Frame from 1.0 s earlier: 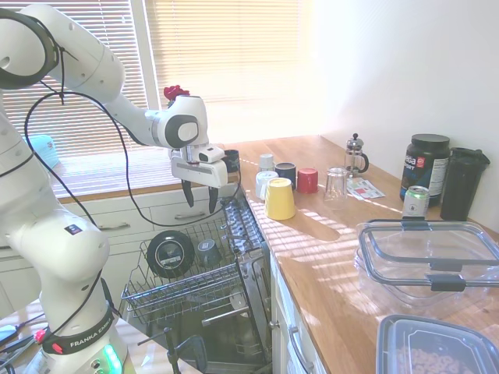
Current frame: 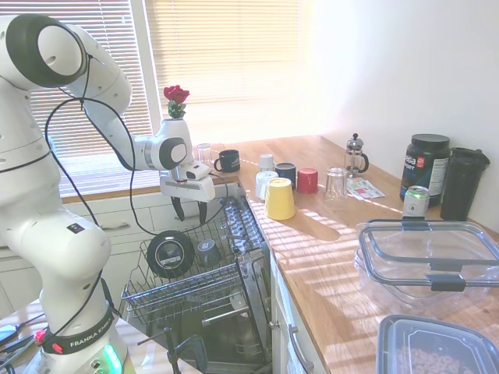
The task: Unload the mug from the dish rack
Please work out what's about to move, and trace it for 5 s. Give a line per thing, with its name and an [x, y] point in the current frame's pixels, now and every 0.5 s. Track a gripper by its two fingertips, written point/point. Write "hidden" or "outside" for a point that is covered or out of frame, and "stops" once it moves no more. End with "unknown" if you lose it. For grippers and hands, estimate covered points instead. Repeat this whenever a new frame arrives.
gray-blue mug: [208, 252] [208, 252] [208, 252] [208, 252] [208, 252] [208, 252] [209, 252] [209, 252] [212, 252] [213, 247] [207, 240]
gripper: [203, 224]/[185, 219] [198, 238]/[180, 235] [194, 245]/[176, 243] [205, 250]/[186, 250] [214, 259]/[196, 260] [219, 264]/[202, 265] [217, 264]/[202, 265] [212, 264]/[204, 265] [211, 264]/[209, 264] [211, 259]/[210, 259] [205, 251]/[204, 251]

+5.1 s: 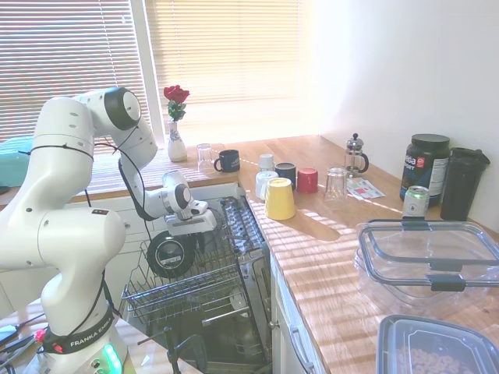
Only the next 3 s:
gray-blue mug: [205, 238] [190, 224] [209, 193] [224, 178] [236, 174] [248, 171] [256, 170]
gripper: [202, 250]/[202, 250] [191, 236]/[191, 236] [206, 206]/[206, 206] [225, 180]/[225, 180] [234, 185]/[234, 185] [248, 186]/[248, 186] [254, 180]/[254, 180]

